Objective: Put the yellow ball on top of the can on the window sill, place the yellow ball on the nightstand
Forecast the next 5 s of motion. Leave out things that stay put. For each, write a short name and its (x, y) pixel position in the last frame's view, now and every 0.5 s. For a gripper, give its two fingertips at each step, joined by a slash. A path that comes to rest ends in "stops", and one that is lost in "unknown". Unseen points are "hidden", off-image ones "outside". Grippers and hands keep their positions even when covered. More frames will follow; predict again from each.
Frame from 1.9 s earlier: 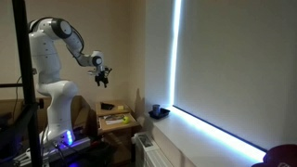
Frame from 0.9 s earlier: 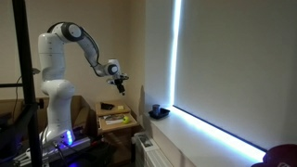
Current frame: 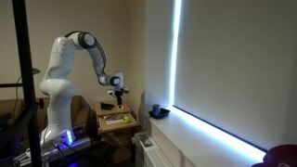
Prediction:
yellow tennis ball: (126, 120) (126, 120) (126, 120) (126, 120) (126, 120) (126, 120) (126, 120) (126, 120) (126, 120) (128, 118) (132, 112)
gripper: (121, 108)/(119, 105) (123, 110)/(121, 107) (125, 114)/(124, 110) (126, 115)/(125, 112) (126, 118)/(126, 114) (128, 120)/(127, 116) (128, 121)/(128, 118) stops

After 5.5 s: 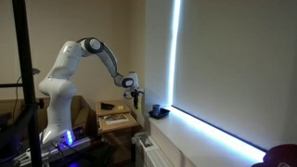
yellow tennis ball: (137, 106) (144, 101) (151, 96) (158, 96) (157, 99) (157, 101) (157, 102) (157, 103) (157, 103) (153, 102) (155, 101)
gripper: (137, 108)/(138, 106) (147, 97)/(147, 94) (150, 98)/(151, 95) (157, 98)/(159, 96) (155, 101)/(157, 99) (155, 104)/(157, 101) (156, 105)/(158, 103) (156, 105)/(158, 103) (156, 105)/(158, 102) (151, 104)/(153, 101) (154, 103)/(155, 100)

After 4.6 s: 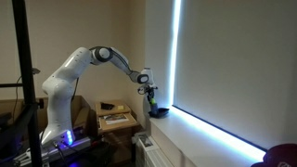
gripper: (151, 104)/(153, 101) (154, 103)/(156, 100) (154, 104)/(156, 102) (155, 105)/(157, 102) (154, 105)/(156, 102) (154, 105)/(156, 102) (154, 105)/(156, 101) (150, 103)/(154, 101) (149, 101)/(153, 99) (150, 95)/(155, 92) (152, 86)/(157, 83)

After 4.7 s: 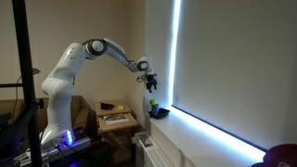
gripper: (151, 92)/(155, 89) (152, 85)/(157, 82) (150, 93)/(155, 91) (151, 100)/(155, 97) (151, 100)/(155, 97) stops

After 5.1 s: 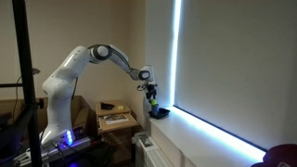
yellow tennis ball: (153, 102) (153, 102) (154, 101) (153, 93) (148, 89) (138, 92) (135, 95) (127, 100) (124, 106) (125, 110) (127, 113)
gripper: (150, 102)/(154, 100) (151, 102)/(154, 100) (152, 101)/(155, 99) (153, 92)/(156, 90) (146, 88)/(148, 88) (138, 91)/(139, 91) (133, 94)/(134, 94) (128, 98)/(128, 98) (124, 107)/(125, 106) (125, 107)/(125, 107) (126, 113)/(126, 112)

